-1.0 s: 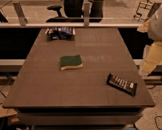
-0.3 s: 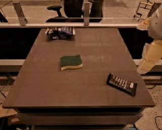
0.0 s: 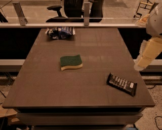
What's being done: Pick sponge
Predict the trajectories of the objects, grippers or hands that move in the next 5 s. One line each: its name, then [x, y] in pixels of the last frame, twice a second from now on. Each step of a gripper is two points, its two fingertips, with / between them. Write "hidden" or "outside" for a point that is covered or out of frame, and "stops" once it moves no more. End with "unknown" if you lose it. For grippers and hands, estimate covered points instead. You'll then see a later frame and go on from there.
robot gripper: [137, 68]/[135, 24] [128, 66]/[126, 24] [118, 65]/[116, 27] [110, 65]/[107, 29] [103, 65]/[103, 30] [95, 65]/[98, 31] [94, 64]/[95, 31] [96, 62]/[94, 30] [95, 62]/[90, 31] [89, 65]/[86, 35] [84, 69]/[82, 38]

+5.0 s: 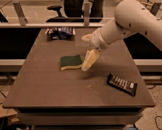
green and yellow sponge: [71, 62] [71, 62] [71, 62] [71, 62] [72, 60] [73, 57] [75, 53] [77, 50] [79, 44] [81, 39] [82, 35]
robot gripper: [84, 69]/[82, 38] [81, 69]/[78, 40] [79, 70]/[75, 42] [76, 69]/[73, 50] [76, 66]/[73, 52] [77, 62]/[75, 49] [79, 59]/[77, 46] [82, 56]/[79, 43] [84, 51]/[82, 38] [86, 45]/[84, 31] [87, 41]/[85, 27]

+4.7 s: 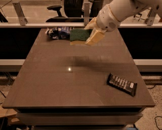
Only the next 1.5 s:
green and yellow sponge: [82, 37] [82, 33] [83, 32] [83, 31]
robot gripper: [87, 43]/[84, 29] [87, 40]/[85, 26] [88, 38]/[86, 24] [89, 38]/[86, 24]

